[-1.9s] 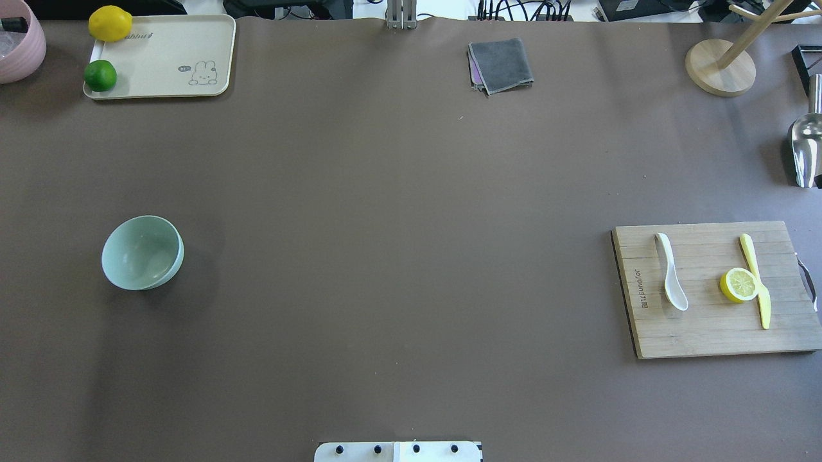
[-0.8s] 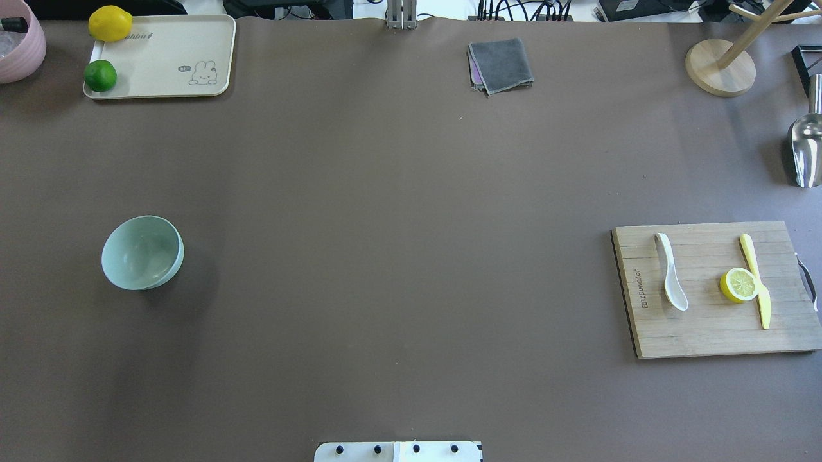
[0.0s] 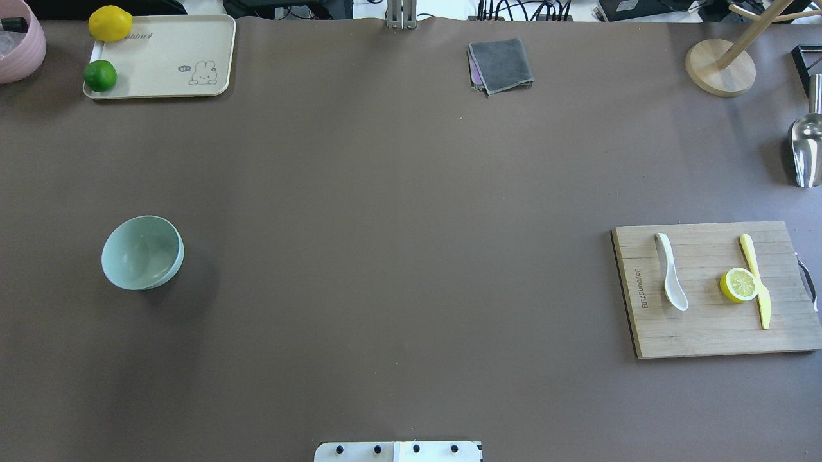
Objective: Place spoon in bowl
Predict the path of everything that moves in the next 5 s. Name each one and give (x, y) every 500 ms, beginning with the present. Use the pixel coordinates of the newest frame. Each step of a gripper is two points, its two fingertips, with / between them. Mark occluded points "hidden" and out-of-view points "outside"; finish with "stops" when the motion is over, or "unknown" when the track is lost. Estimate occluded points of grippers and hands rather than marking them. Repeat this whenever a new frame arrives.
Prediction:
mint green bowl: (143, 253) (143, 253) (143, 253) (143, 253) (143, 253) (143, 253) (143, 253) (162, 242) (225, 216) (305, 212) (353, 226)
robot's left gripper: outside outside outside outside outside/(39, 180) (66, 203)/(109, 214) (104, 224)/(136, 235) (128, 232)/(134, 234) (187, 207)/(189, 207) (271, 213)/(273, 213) (321, 228)/(323, 228)
robot's right gripper: outside outside outside (819, 181)/outside (762, 187)/(798, 175) (709, 194)/(745, 187) (681, 197)/(717, 193) (677, 196)/(714, 192) (669, 212)/(704, 212) (650, 235)/(682, 235) (652, 245)/(680, 245)

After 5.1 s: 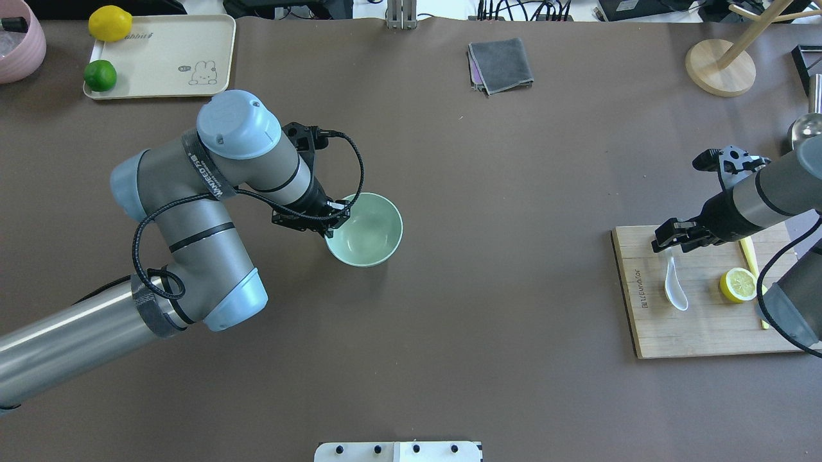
mint green bowl: (363, 230) (369, 234) (374, 238) stops
white ceramic spoon: (672, 272) (671, 272) (671, 271) (649, 269) (557, 262) (465, 255) (398, 255) (386, 250) (387, 240) (387, 234) (387, 234)
robot's left gripper: (326, 232)/(328, 231) (336, 240)/(339, 240) (341, 242)/(344, 241) (322, 240)/(358, 237) (257, 241)/(304, 241) (146, 225)/(191, 234) (94, 218)/(138, 230) (94, 217)/(137, 229) (95, 217)/(138, 229) (81, 209)/(126, 220) outside/(35, 195)
robot's right gripper: (653, 247)/(680, 247) (654, 255)/(676, 254) (659, 255)/(667, 255) (648, 250)/(656, 250) (581, 223)/(589, 223) (467, 220)/(477, 222) (399, 227)/(408, 230) (394, 222)/(403, 226) (395, 207)/(414, 217) (445, 190)/(492, 210) (591, 179)/(641, 184)

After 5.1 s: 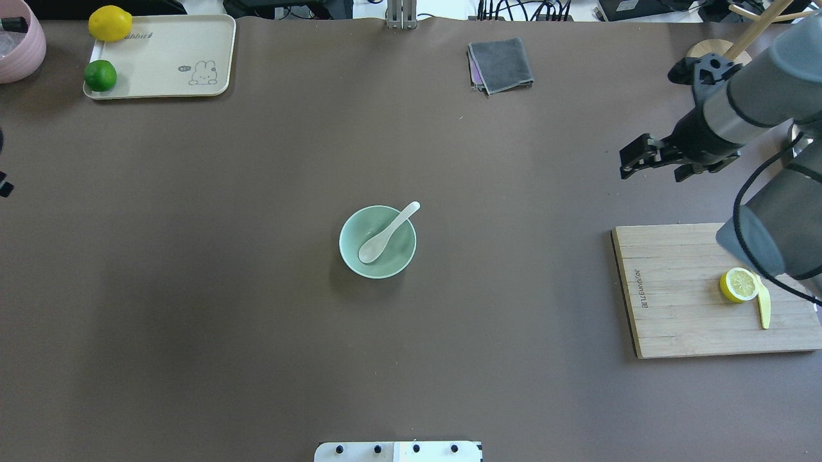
robot's left gripper: outside/(4, 190) outside outside outside outside outside outside outside outside outside outside
robot's right gripper: (624, 175)/(674, 177) (759, 168)/(806, 163) (819, 179)/outside outside outside outside outside stops

